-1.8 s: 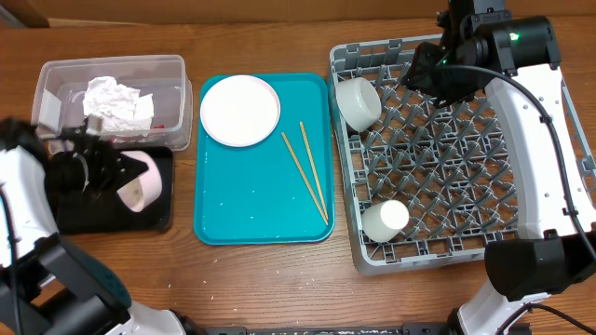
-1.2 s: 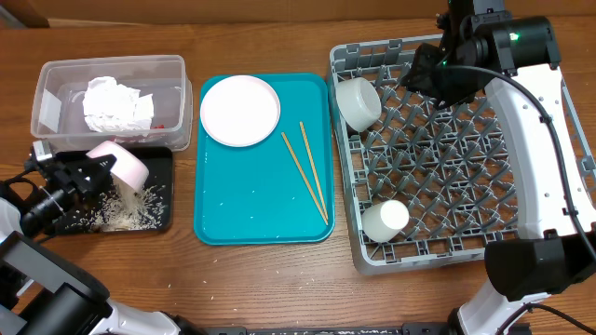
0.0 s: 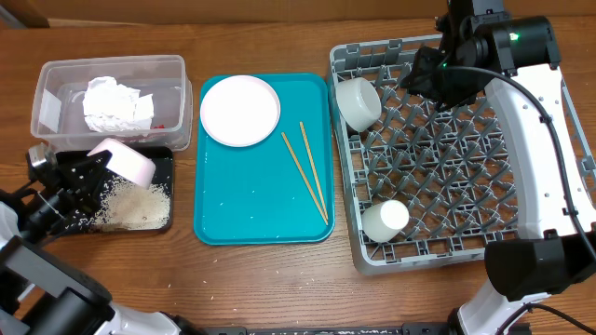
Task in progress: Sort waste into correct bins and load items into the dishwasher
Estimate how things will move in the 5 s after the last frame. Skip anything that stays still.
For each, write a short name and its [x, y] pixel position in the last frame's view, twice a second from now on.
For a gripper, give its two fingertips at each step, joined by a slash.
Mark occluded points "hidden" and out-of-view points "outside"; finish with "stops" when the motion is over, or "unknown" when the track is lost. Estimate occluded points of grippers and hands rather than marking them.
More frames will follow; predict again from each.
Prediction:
small pink bowl: [123, 162] [177, 171] [231, 180] [252, 183] [252, 183] [251, 187] [288, 155] [372, 119] [404, 121] [408, 128] [393, 145]
robot's left gripper: [110, 153]/[110, 153] [219, 139]/[219, 139] [277, 186]/[282, 186] [236, 139]/[266, 138] [128, 120]/[179, 101] [116, 116]/[167, 95] stops
robot's right gripper: [408, 86]/[431, 91] [409, 86]/[431, 91] [409, 84]/[431, 90] [365, 87]/[392, 90] [287, 155]/[309, 150] [273, 189]/[287, 186] [302, 176]/[302, 176] [430, 118]/[430, 118] [421, 123]/[422, 123] [427, 128]/[427, 128] [411, 153]/[414, 152]

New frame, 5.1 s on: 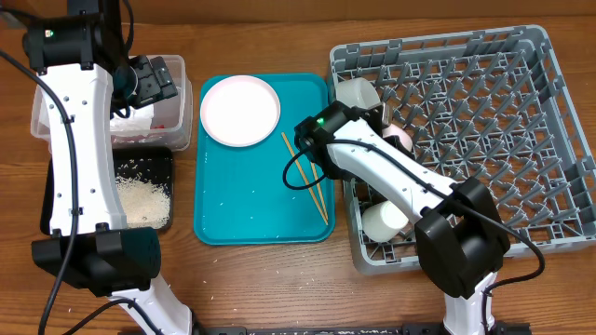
small pink bowl: [389, 149] hidden hidden [372, 162] [372, 162] hidden [372, 162] stops
pink plate: [240, 111] [240, 111] [240, 111] [240, 111] [242, 112] [246, 116] [312, 80] [407, 63] [420, 82] [415, 92] [415, 92]
robot's right gripper: [407, 161]/[413, 159] [372, 181]/[395, 173] [265, 107]/[308, 105] [256, 117]/[284, 118] [275, 122]/[287, 122] [281, 120]/[281, 120] [365, 53]/[365, 53] [465, 39]/[466, 39] [468, 62]/[468, 62] [427, 79]/[448, 73] [336, 82]/[370, 74]

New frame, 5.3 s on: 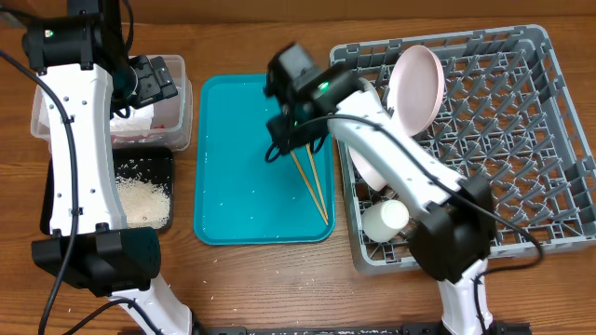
wooden chopstick: [304, 179] [304, 179] [302, 162] [347, 140] [423, 141] [417, 176] [403, 181] [403, 181] [403, 181] hidden hidden
wooden chopstick: [314, 170] [322, 170] [324, 169] [325, 168] [325, 168] [325, 168] [325, 168] [322, 169] [318, 171] [311, 168] [301, 163]
robot's right gripper: [279, 144]/[300, 133] [296, 177]/[311, 169] [307, 178]/[308, 178] [337, 119]/[337, 118] [436, 134]/[436, 134] [420, 157]/[442, 156] [324, 137]/[346, 129] [307, 164]/[325, 155] [309, 173]/[328, 163] [305, 182]/[315, 177] [305, 165]/[305, 165]

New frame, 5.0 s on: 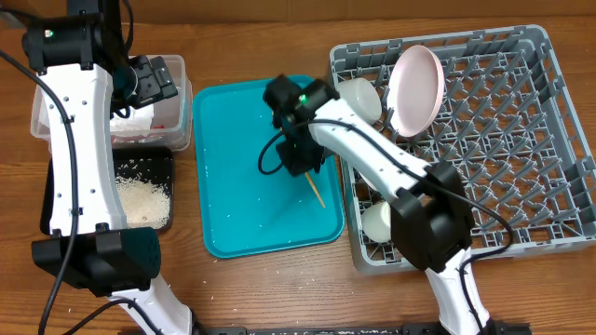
wooden chopstick: [301, 163] [351, 152] [412, 165] [411, 182] [404, 183] stops
robot's left gripper: [117, 116]/[167, 94] [117, 115]/[167, 94] [117, 115]/[167, 94] [117, 115]/[167, 94] [117, 115]/[167, 94] [117, 115]/[167, 94] [117, 115]/[167, 94] [117, 115]/[167, 93] [117, 115]/[167, 93] [131, 102]/[188, 91] [179, 88]/[236, 99]
robot's right gripper: [305, 165]/[305, 165] [381, 119]/[381, 119] [414, 167]/[415, 167] [415, 175]/[439, 174] [391, 171]/[446, 166] [441, 146]/[500, 145] [417, 191]/[464, 183] stops

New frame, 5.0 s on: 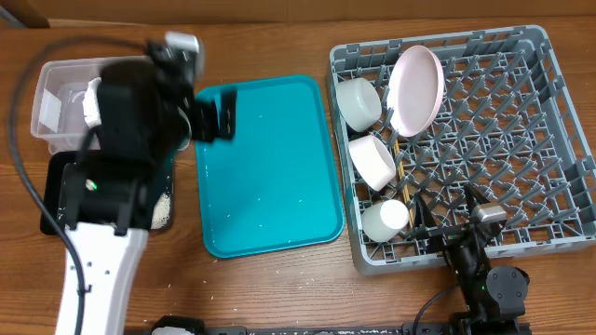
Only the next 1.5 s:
robot's left gripper: [179, 88]/[236, 99] [174, 174]/[226, 182] [181, 193]/[231, 203] [181, 192]/[231, 203]

